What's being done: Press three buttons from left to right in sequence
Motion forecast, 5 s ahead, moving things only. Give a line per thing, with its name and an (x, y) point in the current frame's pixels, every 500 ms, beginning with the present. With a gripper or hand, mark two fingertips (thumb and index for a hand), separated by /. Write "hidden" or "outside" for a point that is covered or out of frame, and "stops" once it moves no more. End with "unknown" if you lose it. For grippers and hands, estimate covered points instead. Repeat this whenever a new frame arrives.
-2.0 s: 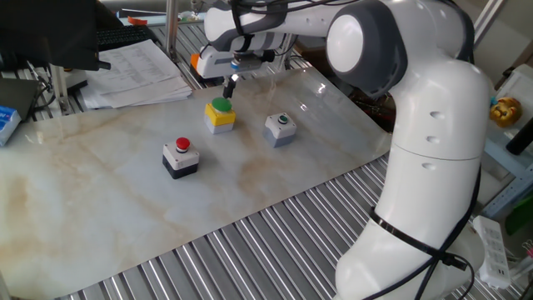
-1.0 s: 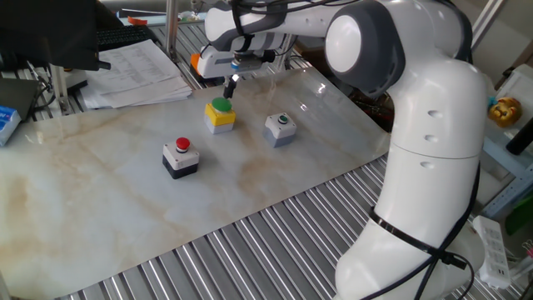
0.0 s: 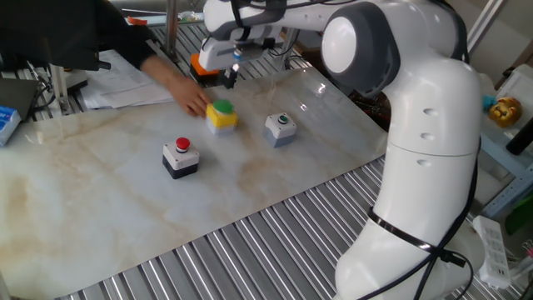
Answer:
human hand: (210, 103)/(207, 112) (194, 86)/(197, 94) outside outside outside outside outside outside outside outside outside
gripper: (228, 89)/(228, 89) (227, 76)/(227, 76) (229, 82)/(229, 82) (232, 91)/(232, 91) (231, 98)/(231, 98) (229, 100)/(229, 100) (227, 103)/(227, 103) (228, 105)/(228, 105) (228, 106)/(228, 106) stops

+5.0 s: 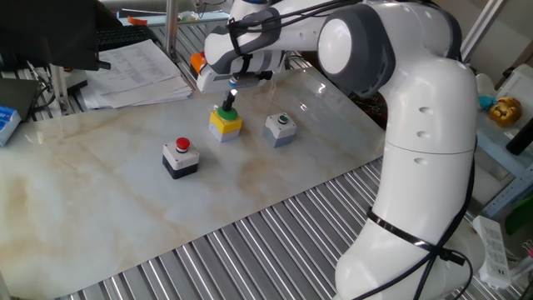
gripper: (226, 110)/(226, 110) (225, 108)/(225, 108) (227, 109)/(227, 109) (224, 103)/(224, 103) (222, 105)/(222, 105) (221, 108)/(221, 108) (216, 113)/(216, 113) (215, 117)/(215, 117) (208, 122)/(208, 122) (204, 130)/(204, 130) (199, 135)/(199, 135)

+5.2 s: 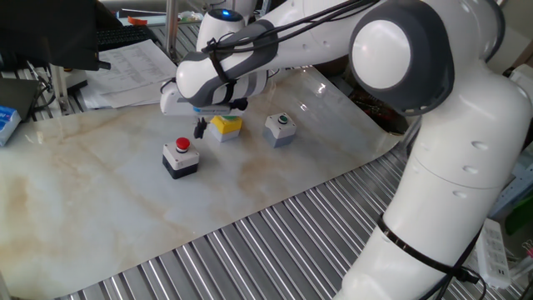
gripper: (198, 136)/(198, 136) (193, 136)/(193, 136) (188, 137)/(188, 137) (186, 139)/(186, 139) (185, 140)/(185, 140) (185, 141)/(185, 141) (183, 140)/(183, 140) (182, 139)/(182, 139) (185, 140)/(185, 140) (193, 125)/(193, 125) (207, 114)/(207, 114)

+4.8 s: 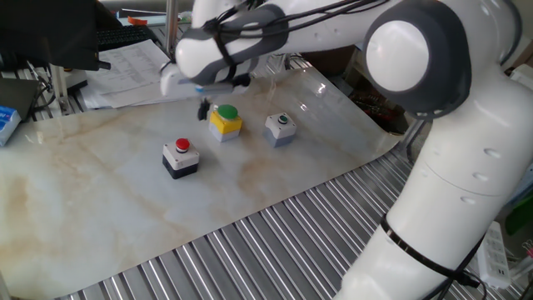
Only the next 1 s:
gripper: (205, 116)/(205, 116) (210, 111)/(210, 111) (225, 96)/(225, 96)

